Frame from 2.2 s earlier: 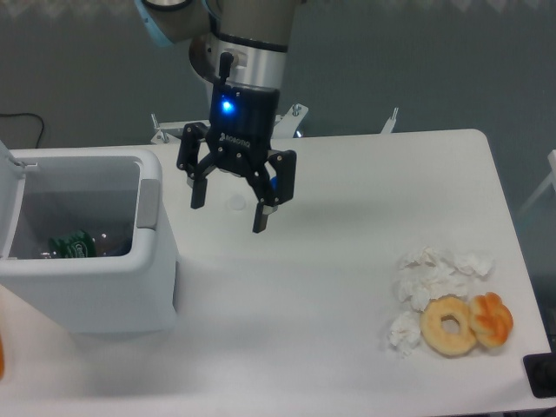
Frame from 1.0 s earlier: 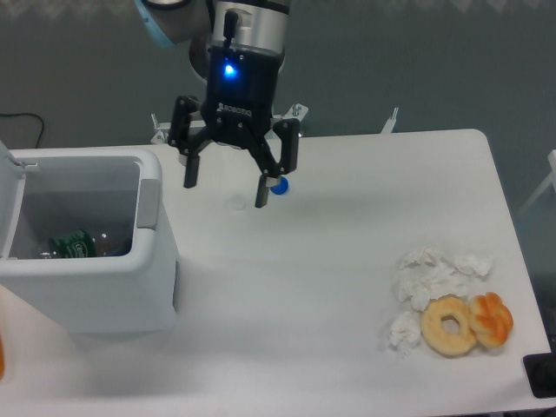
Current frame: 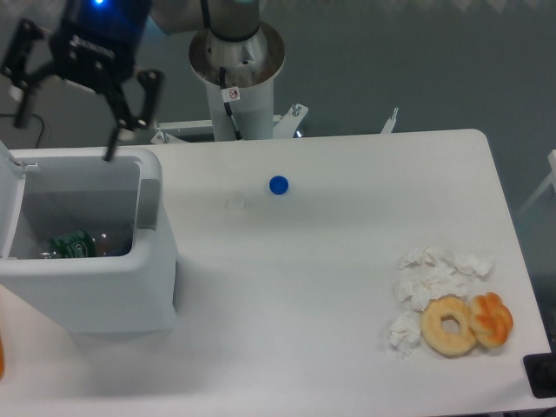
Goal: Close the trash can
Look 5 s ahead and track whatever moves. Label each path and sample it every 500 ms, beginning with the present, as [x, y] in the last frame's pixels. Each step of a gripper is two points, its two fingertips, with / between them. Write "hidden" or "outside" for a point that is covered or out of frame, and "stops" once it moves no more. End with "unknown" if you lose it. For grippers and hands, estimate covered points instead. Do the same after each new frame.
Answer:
white trash can lid: [8, 195] [8, 195] [8, 195] [8, 195] [8, 195] [8, 195] [10, 188] [15, 176] [36, 190] [48, 197] [55, 201]
gripper: [101, 154]/[17, 122] [5, 98]/outside outside outside outside outside outside outside [17, 179]/outside [67, 198]/outside [90, 207]/[20, 174]

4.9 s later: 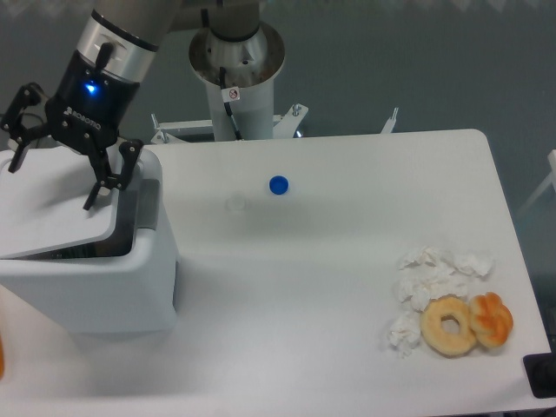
white trash can lid: [54, 200] [59, 203] [63, 205] stops
gripper: [86, 205]/[16, 171] [96, 213]/[29, 180] [101, 215]/[36, 184] [104, 216]/[39, 186] [106, 216]/[41, 186] [107, 211]/[40, 180] [218, 216]/[148, 196] [339, 205]/[274, 192] [380, 170]/[323, 158] [386, 139]/[335, 124] [388, 109]/[344, 85]

